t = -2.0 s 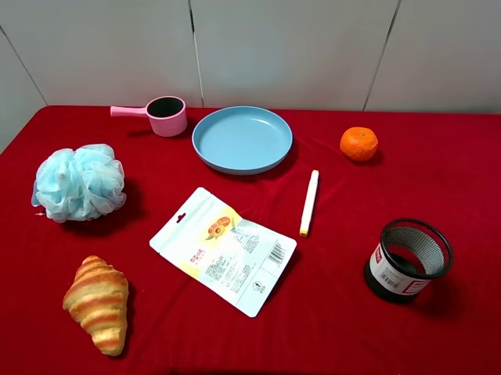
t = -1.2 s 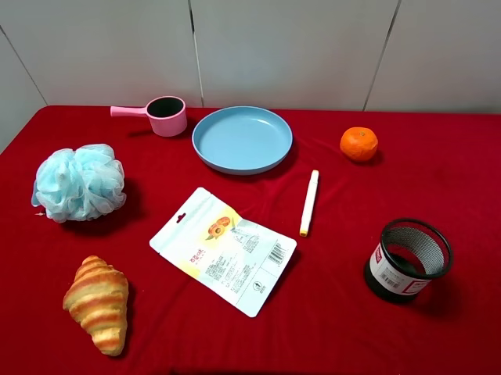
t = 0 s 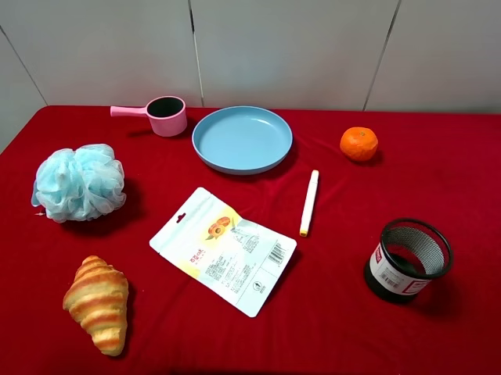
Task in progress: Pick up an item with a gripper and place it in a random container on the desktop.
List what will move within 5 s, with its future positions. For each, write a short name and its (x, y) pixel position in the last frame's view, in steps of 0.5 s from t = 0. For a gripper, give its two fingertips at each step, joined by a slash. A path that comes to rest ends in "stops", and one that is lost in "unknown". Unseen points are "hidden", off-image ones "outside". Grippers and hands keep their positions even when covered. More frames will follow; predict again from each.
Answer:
light blue bath pouf: (79, 183) (79, 183) (79, 183) (79, 183) (79, 183) (78, 184) (79, 184) (81, 184) (81, 184) (81, 184) (80, 171)
black robot gripper: outside outside (31, 147)/(0, 129) (47, 164)/(0, 144) (68, 165)/(6, 145) (93, 179)/(37, 156) (109, 190)/(59, 165) (112, 198)/(73, 175) (106, 195)/(85, 183) (106, 193)/(86, 182) (104, 176)/(83, 166)

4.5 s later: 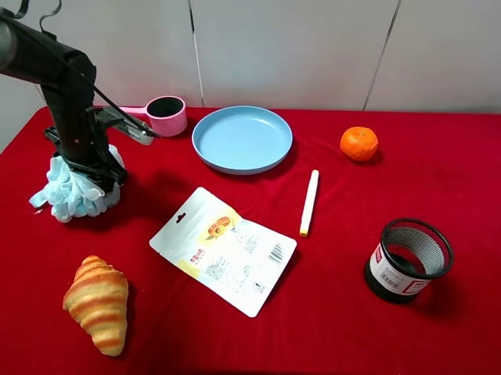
light blue bath pouf: (81, 184) (80, 171) (84, 157) (117, 127) (160, 99) (195, 88) (217, 89) (232, 100) (237, 106) (247, 109) (249, 111)
black robot gripper: (106, 193)/(86, 182) (104, 175)/(83, 165) (109, 155)/(87, 145) (142, 122)/(122, 113) (184, 96)/(165, 89) (216, 90)/(199, 83) (235, 97)/(220, 89) (249, 112)/(235, 103) (254, 119)/(240, 110) (258, 122)/(228, 105) (256, 112)/(220, 93)

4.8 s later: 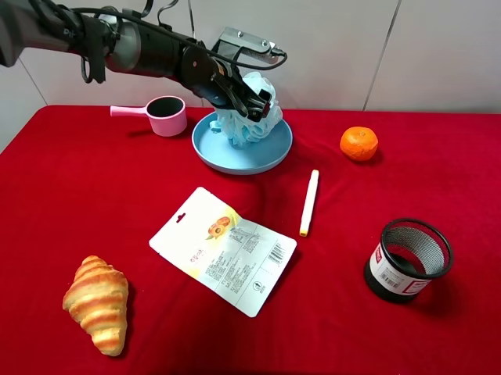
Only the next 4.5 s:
light blue bath pouf: (247, 109) (251, 113) (257, 114) (263, 119) stops
black robot gripper: (258, 122)/(225, 103) (254, 102)/(215, 83) (240, 86)/(186, 66) (195, 91)/(132, 67) (151, 73)/(77, 46) outside outside outside outside outside

